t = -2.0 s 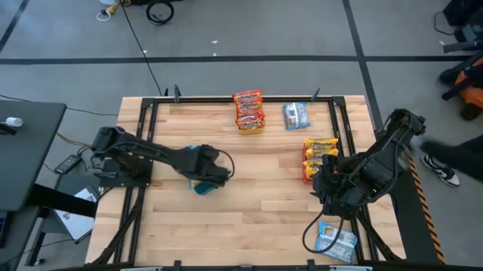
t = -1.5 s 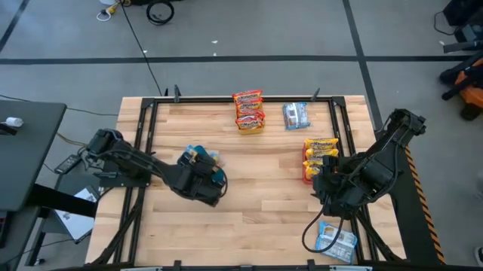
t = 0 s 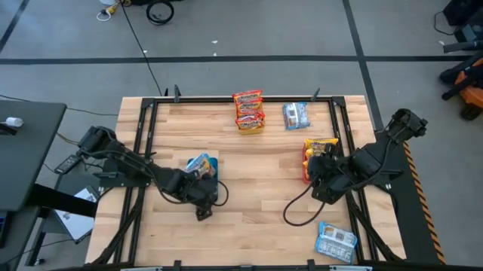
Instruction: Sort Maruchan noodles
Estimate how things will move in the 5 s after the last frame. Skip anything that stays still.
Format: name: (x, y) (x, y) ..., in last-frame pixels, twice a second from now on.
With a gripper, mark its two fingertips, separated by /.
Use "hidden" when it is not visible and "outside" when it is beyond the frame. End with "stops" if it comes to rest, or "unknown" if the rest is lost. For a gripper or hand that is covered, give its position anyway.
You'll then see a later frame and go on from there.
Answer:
blue Maruchan noodle packet: (200, 167) (205, 175) stops
blue Maruchan noodle packet: (202, 191) (203, 202) stops
blue Maruchan noodle packet: (336, 242) (336, 242) (336, 242) (336, 242) (333, 239) (303, 227) (266, 200) (260, 199) (259, 193) (253, 190) (238, 176)
teal plastic tray: (203, 179) (206, 190) stops
robot's left gripper: (206, 192)/(210, 203) (209, 198)/(210, 210) (205, 187)/(206, 198) (210, 175)/(213, 187) (210, 176)/(213, 188) (195, 154)/(196, 164) (203, 153)/(203, 165) (237, 167)/(230, 184) (256, 180)/(247, 194) (256, 181)/(250, 192) (242, 173)/(240, 179)
robot's right gripper: (309, 179)/(313, 165) (315, 197)/(315, 182) (336, 242)/(329, 228) (341, 262)/(331, 249) (328, 253)/(324, 243) (301, 229)/(301, 229) (267, 199)/(267, 199) (260, 195)/(260, 195) (258, 192)/(258, 192) (250, 185)/(250, 185) (255, 177)/(256, 172)

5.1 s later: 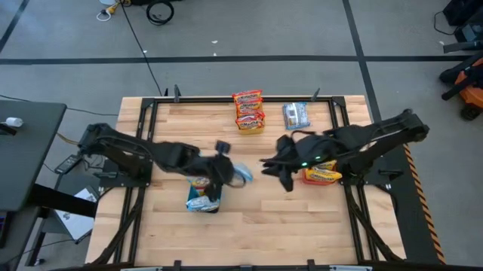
blue Maruchan noodle packet: (205, 179) (205, 179) (205, 178) (206, 178) (208, 177) (213, 178) (217, 180) (216, 179) (216, 176) stops
blue Maruchan noodle packet: (203, 203) (203, 203) (203, 203) (203, 203) (204, 204) (209, 207) (213, 210) (210, 208) (208, 205) stops
blue Maruchan noodle packet: (235, 172) (209, 164) (207, 172) (204, 179) (205, 186) (209, 192) (213, 195) (212, 192) (211, 187) stops
blue Maruchan noodle packet: (296, 115) (296, 115) (296, 115) (296, 115) (296, 115) (296, 115) (296, 115) (296, 115) (296, 115) (296, 115) (285, 122)
teal plastic tray: (206, 190) (206, 190) (206, 190) (206, 190) (207, 191) (212, 194) (216, 196) (214, 195) (213, 193) stops
robot's left gripper: (236, 168)/(234, 174) (206, 160)/(207, 166) (207, 170)/(207, 176) (207, 176)/(207, 182) (205, 185)/(205, 191) (214, 191)/(214, 197) (212, 195)/(213, 203) (215, 185)/(214, 200) (212, 169)/(215, 182) (208, 162)/(212, 176) (208, 133)/(212, 149)
robot's right gripper: (261, 173)/(263, 167) (272, 170)/(274, 163) (260, 173)/(262, 166) (246, 183)/(247, 176) (246, 184)/(248, 178) (246, 185)/(248, 179) (257, 179)/(260, 173) (290, 133)/(298, 123) (288, 120)/(298, 114) (291, 117)/(297, 114) (283, 123)/(283, 123)

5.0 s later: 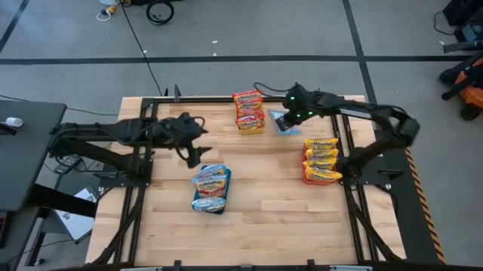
blue Maruchan noodle packet: (214, 174) (214, 174) (214, 174) (214, 174) (214, 174) (214, 174) (214, 174) (214, 174) (213, 174) (210, 171) (201, 162)
blue Maruchan noodle packet: (209, 203) (209, 203) (209, 203) (209, 203) (209, 203) (209, 203) (209, 203) (209, 203) (209, 203) (205, 200) (199, 192)
blue Maruchan noodle packet: (211, 184) (211, 184) (211, 184) (211, 184) (211, 184) (211, 184) (211, 184) (211, 184) (210, 184) (207, 181) (199, 173)
blue Maruchan noodle packet: (285, 122) (276, 141) (266, 131) (258, 133) (250, 135) (248, 132) (208, 138) (202, 180) (204, 187) (199, 186) (193, 178)
teal plastic tray: (212, 190) (212, 190) (212, 190) (212, 190) (212, 190) (212, 190) (212, 190) (212, 190) (212, 190) (209, 187) (201, 179)
robot's left gripper: (208, 133)/(212, 149) (233, 123)/(235, 141) (241, 135)/(238, 150) (260, 133)/(254, 148) (256, 133)/(245, 148) (251, 131)/(246, 137) (215, 140)/(215, 146) (199, 179)/(199, 186) (204, 186)/(204, 193) (206, 183)/(207, 189) (196, 153)/(196, 160)
robot's right gripper: (283, 123)/(283, 123) (281, 140)/(281, 140) (274, 133)/(274, 132) (267, 141)/(267, 140) (259, 134)/(259, 134) (258, 125)/(255, 121) (262, 116)/(260, 110) (251, 123)/(252, 118) (251, 142)/(251, 136) (252, 150)/(253, 144) (254, 159)/(255, 153)

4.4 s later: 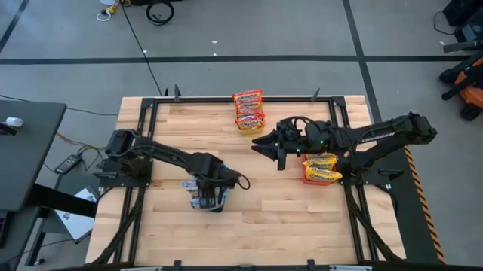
blue Maruchan noodle packet: (212, 172) (203, 164) (194, 156) (188, 151) (188, 151) (189, 151) (190, 153) (191, 154) (191, 154) (189, 153) (187, 153)
blue Maruchan noodle packet: (207, 202) (200, 194) (193, 186) (190, 181) (190, 181) (190, 181) (192, 182) (194, 182) (193, 180) (190, 180) (187, 179)
blue Maruchan noodle packet: (209, 183) (201, 175) (192, 166) (187, 160) (187, 160) (188, 160) (189, 162) (191, 163) (191, 162) (189, 162) (186, 161)
blue Maruchan noodle packet: (201, 187) (194, 180) (188, 172) (184, 165) (184, 163) (185, 164) (187, 168) stops
teal plastic tray: (211, 189) (202, 181) (194, 172) (189, 167) (189, 166) (190, 167) (191, 168) (192, 168) (192, 167) (190, 166) (188, 165)
robot's left gripper: (206, 184)/(207, 191) (200, 155)/(201, 161) (180, 160)/(180, 167) (183, 159)/(186, 173) (185, 143)/(191, 154) (172, 149)/(179, 159) (185, 158)/(187, 163) (184, 153)/(184, 154) (184, 154)/(186, 158) (188, 162)/(191, 168) (200, 170)/(200, 171)
robot's right gripper: (251, 147)/(252, 141) (253, 157)/(254, 151) (256, 164)/(257, 158) (258, 159)/(258, 152) (262, 151)/(262, 144) (263, 155)/(263, 149) (263, 160)/(263, 154) (264, 165)/(264, 159) (267, 174)/(266, 168) stops

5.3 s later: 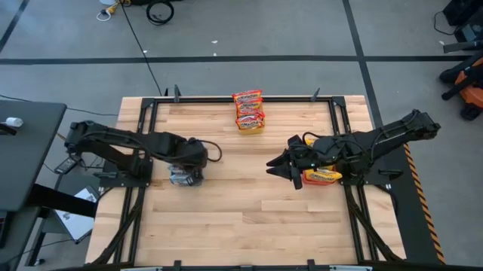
blue Maruchan noodle packet: (186, 152) (186, 152) (186, 153) (186, 153) (186, 154) (186, 154) (186, 154) (191, 141) (195, 129) stops
blue Maruchan noodle packet: (186, 178) (183, 179) (182, 180) (188, 183) (188, 181) (189, 181) (189, 181) (203, 166) (211, 151) stops
blue Maruchan noodle packet: (185, 160) (183, 160) (182, 159) (184, 161) (185, 162) (185, 161) (183, 160) (192, 148) (198, 135) stops
blue Maruchan noodle packet: (185, 170) (182, 170) (182, 171) (189, 174) (188, 173) (188, 173) (189, 174) (201, 158) (208, 144) stops
teal plastic tray: (186, 165) (185, 166) (184, 168) (187, 169) (187, 169) (187, 169) (187, 169) (197, 156) (204, 143) stops
robot's left gripper: (193, 163)/(194, 166) (178, 179)/(180, 184) (166, 184)/(166, 184) (182, 172)/(182, 172) (181, 178)/(181, 178) (168, 190)/(172, 196) (168, 192)/(171, 195) (188, 174)/(189, 176) (199, 163)/(201, 165) (198, 158)/(200, 159) (193, 165)/(195, 167)
robot's right gripper: (266, 171)/(266, 165) (265, 176)/(266, 169) (261, 195)/(262, 188) (259, 192)/(260, 185) (259, 192)/(260, 186) (257, 187)/(258, 181) (258, 190)/(259, 184) (258, 191)/(259, 185) (258, 191)/(259, 185) (251, 170)/(254, 166) (232, 156)/(236, 149)

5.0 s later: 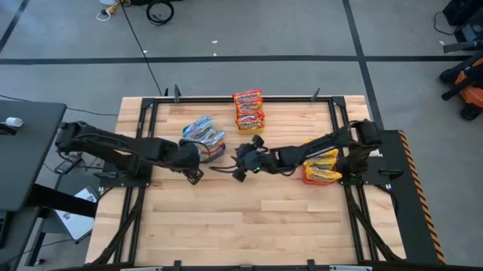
blue Maruchan noodle packet: (197, 127) (197, 127) (197, 127) (203, 141) (205, 140) (204, 139) (205, 132) (219, 134) (224, 135) (227, 135) (214, 146)
blue Maruchan noodle packet: (212, 151) (212, 151) (211, 151) (221, 163) (222, 163) (222, 159) (222, 154) (223, 159) (224, 161) (225, 161) (214, 172)
blue Maruchan noodle packet: (201, 134) (200, 134) (200, 134) (208, 148) (211, 147) (211, 145) (211, 140) (220, 142) (223, 143) (225, 143) (214, 154)
blue Maruchan noodle packet: (209, 142) (209, 142) (208, 142) (217, 154) (219, 154) (220, 152) (219, 148) (223, 151) (224, 152) (225, 152) (214, 164)
teal plastic tray: (205, 142) (205, 142) (205, 142) (212, 154) (213, 154) (212, 152) (213, 147) (221, 151) (224, 152) (225, 152) (214, 162)
robot's left gripper: (193, 165)/(195, 167) (178, 130)/(180, 131) (187, 119)/(188, 120) (197, 137)/(197, 137) (197, 164)/(197, 164) (216, 170)/(216, 170) (218, 165)/(218, 165) (212, 168)/(212, 168) (201, 163)/(202, 166) (209, 162)/(209, 162) (200, 172)/(201, 174)
robot's right gripper: (232, 156)/(236, 149) (231, 158)/(237, 148) (228, 167)/(232, 157) (229, 175)/(233, 165) (240, 172)/(245, 162) (238, 161)/(236, 150) (231, 173)/(229, 162) (234, 174)/(231, 162) (241, 164)/(240, 151) (242, 165)/(241, 153) (246, 160)/(246, 148)

